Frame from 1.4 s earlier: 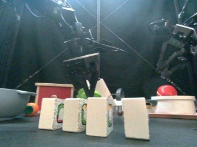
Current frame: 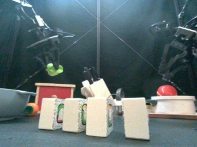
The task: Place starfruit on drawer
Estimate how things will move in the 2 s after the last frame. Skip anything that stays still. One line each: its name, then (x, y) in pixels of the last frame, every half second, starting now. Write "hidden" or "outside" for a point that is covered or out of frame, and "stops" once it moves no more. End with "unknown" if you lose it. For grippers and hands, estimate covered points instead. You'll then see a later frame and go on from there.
green toy starfruit: (54, 70) (57, 75) (60, 80) (58, 80) (58, 80)
robot's left gripper: (50, 61) (54, 71) (56, 74) (56, 73) (54, 70)

